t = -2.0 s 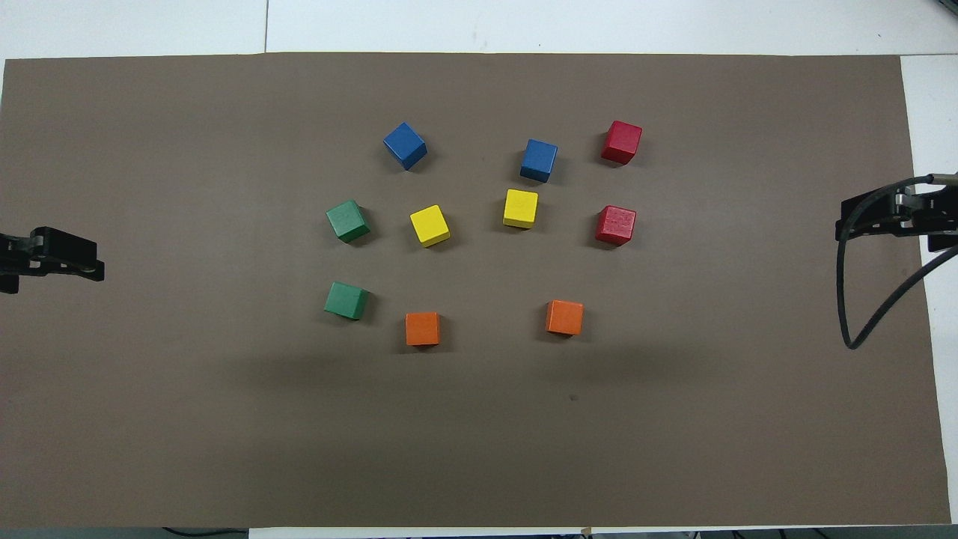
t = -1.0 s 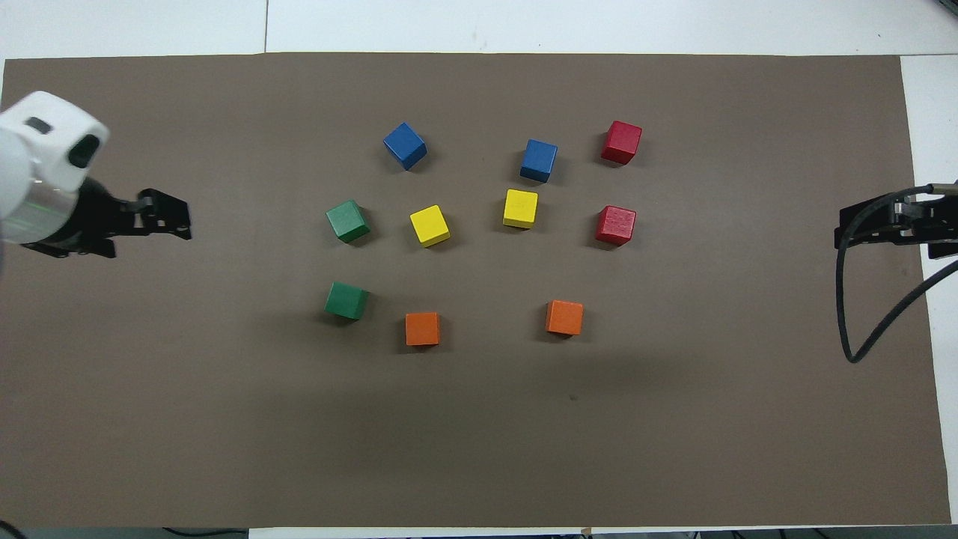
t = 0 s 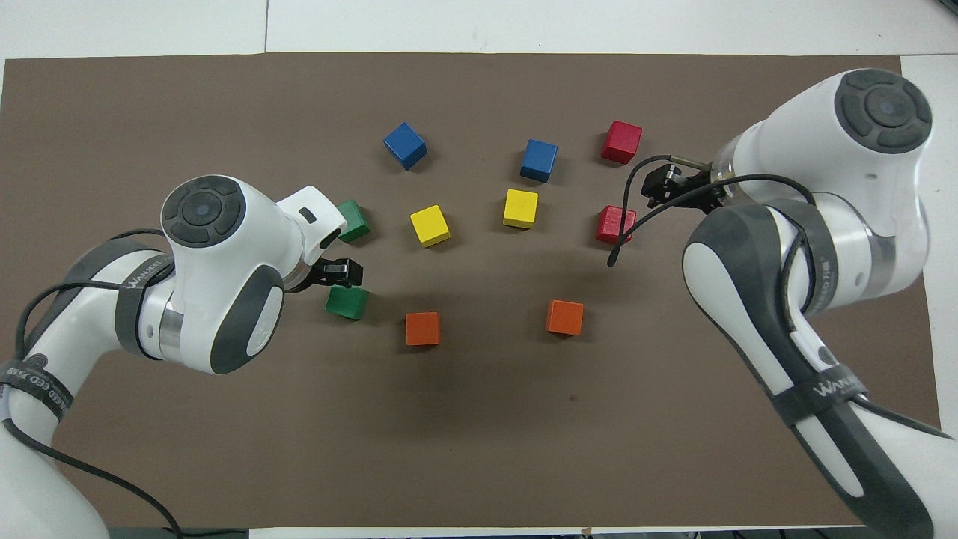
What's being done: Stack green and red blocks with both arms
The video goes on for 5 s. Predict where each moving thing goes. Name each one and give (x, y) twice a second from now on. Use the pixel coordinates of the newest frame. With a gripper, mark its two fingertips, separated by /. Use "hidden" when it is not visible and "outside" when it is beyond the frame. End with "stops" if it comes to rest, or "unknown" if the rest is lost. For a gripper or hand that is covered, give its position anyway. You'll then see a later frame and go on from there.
green block: (346, 301) (346, 301) (346, 301) (341, 299) (315, 291) (164, 249) (182, 251) (186, 250) (186, 250) (186, 250) hidden
red block: (615, 225) (615, 225) (615, 225) (615, 225) (615, 225) (631, 222) (721, 209) (776, 225) stops
robot's left gripper: (344, 277)/(287, 276) (357, 286)/(304, 285) (377, 296)/(324, 293) (375, 301)/(324, 298) (335, 293)/(304, 295) (174, 244)/(141, 252) (197, 247)/(168, 255) (202, 244)/(165, 253) (279, 160)/(225, 182) (354, 172)/(308, 200) (365, 195)/(322, 221)
robot's right gripper: (714, 223)/(655, 202) (671, 217)/(618, 195) (652, 218)/(601, 203) (648, 223)/(598, 208) (643, 231)/(592, 219) (630, 230)/(601, 223) (748, 210)/(715, 205) (790, 230)/(759, 228) (788, 231)/(751, 229) (796, 200)/(739, 196) (704, 172)/(648, 155)

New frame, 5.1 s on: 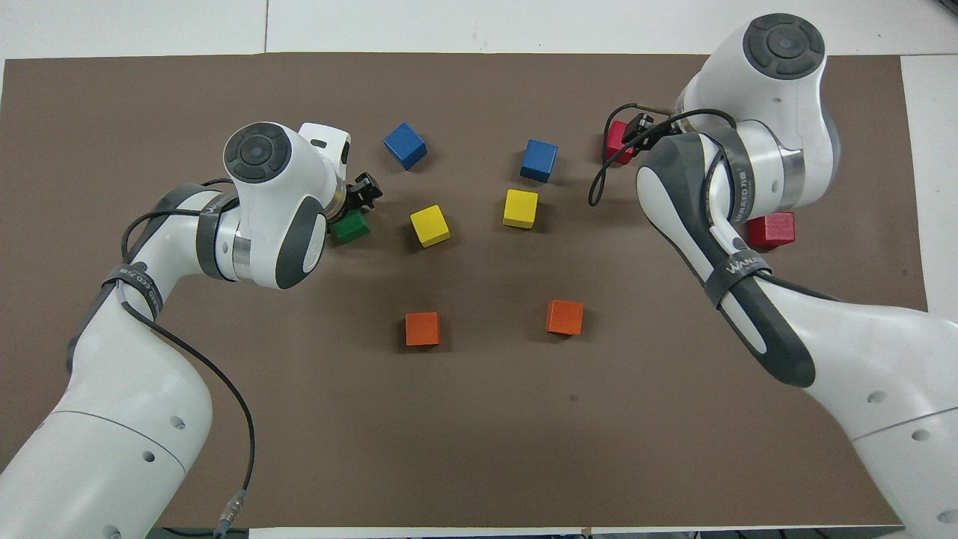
green block: (349, 222) (289, 219) (147, 225) (157, 232) (163, 237) stops
red block: (621, 142) (621, 142) (621, 142) hidden hidden hidden (788, 207) (784, 222) stops
robot's left gripper: (367, 200)/(326, 224) (299, 204)/(268, 215) (169, 216)/(136, 221) (181, 227)/(149, 231) (185, 231)/(153, 234) (181, 236)/(125, 241) (93, 236)/(20, 240) (79, 250)/(4, 255) (70, 252)/outside (102, 243)/(24, 245) (100, 235)/(22, 238)
robot's right gripper: (692, 168)/(638, 151) (662, 150)/(611, 133) (655, 143)/(606, 126) (650, 143)/(603, 126) (637, 145)/(610, 135) (742, 148)/(708, 144) (799, 208)/(766, 208) (803, 216)/(770, 217) (802, 216)/(770, 217) (815, 214)/(759, 214) (845, 197)/(779, 201)

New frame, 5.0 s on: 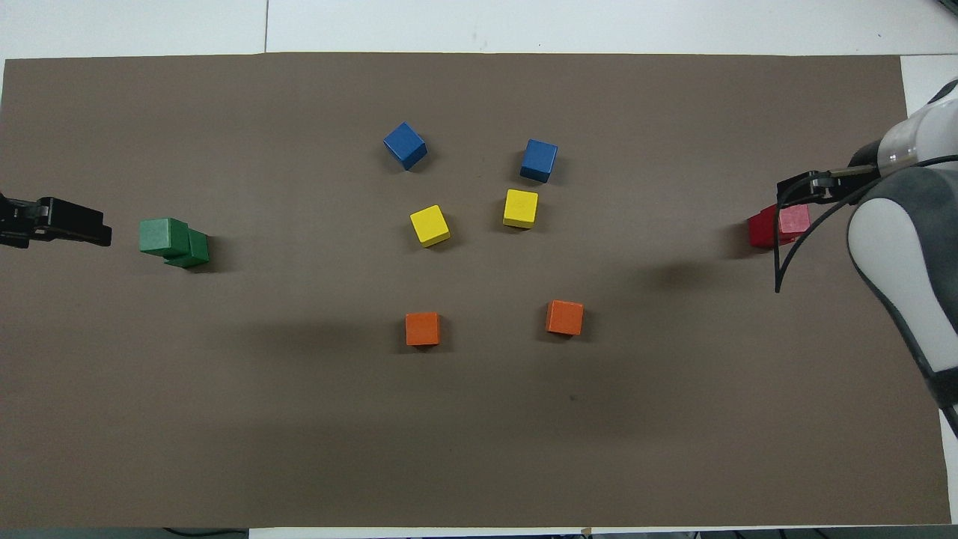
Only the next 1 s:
robot's right gripper: (849, 197)/(783, 201) (904, 248)/(824, 255) (906, 261)/(822, 267)

